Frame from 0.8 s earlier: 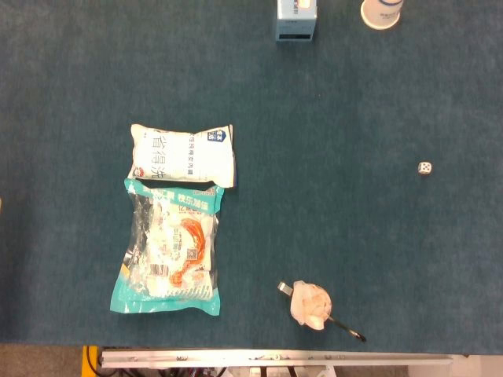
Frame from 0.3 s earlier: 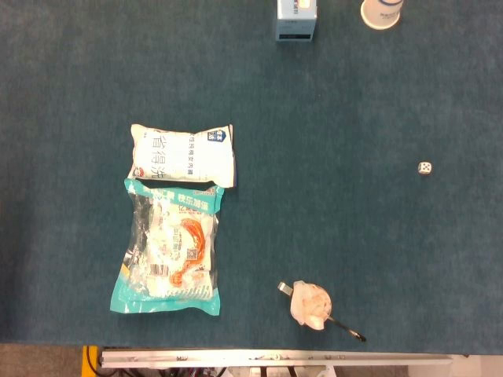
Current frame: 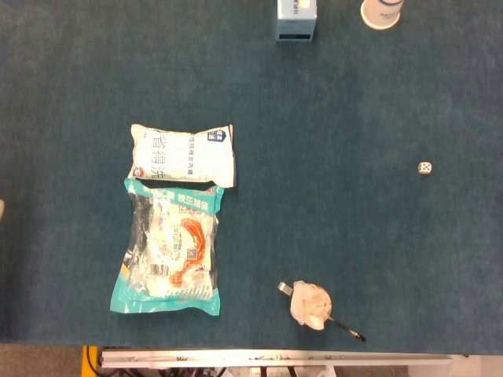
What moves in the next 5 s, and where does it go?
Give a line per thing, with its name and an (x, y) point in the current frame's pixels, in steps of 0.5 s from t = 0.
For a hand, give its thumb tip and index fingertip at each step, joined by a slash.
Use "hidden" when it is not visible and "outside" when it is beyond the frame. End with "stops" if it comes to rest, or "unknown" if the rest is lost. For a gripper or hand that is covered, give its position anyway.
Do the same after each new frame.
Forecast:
small white die: (424, 168) (424, 168) (424, 168) (424, 168) (424, 168) hidden hidden (428, 168) (438, 169) (442, 169) (442, 169)
five-fingered robot hand: outside (454, 160)/(435, 124) (417, 137)/(395, 126) (410, 155)/(398, 152) (420, 162)/(410, 161) (422, 165)/(413, 165) (422, 166)/(413, 166) (431, 167)/(423, 167) (446, 166)/(437, 167) (450, 174)/(440, 176) (451, 179)/(442, 182)

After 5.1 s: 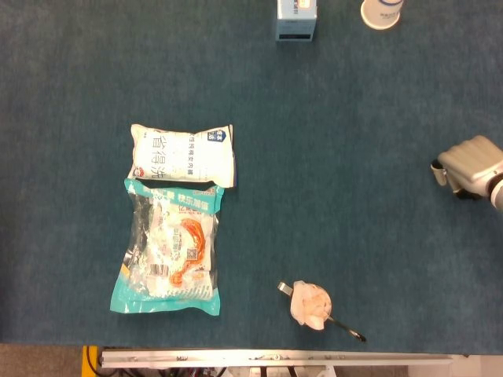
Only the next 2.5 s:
small white die: (442, 169) (439, 168) hidden (445, 160) (445, 156) (445, 156)
five-fingered robot hand: (451, 180)/(442, 183) (452, 179)/(445, 182) (454, 176)/(447, 178) (459, 169)/(451, 168) (462, 164)/(454, 163) (473, 162)/(462, 156)

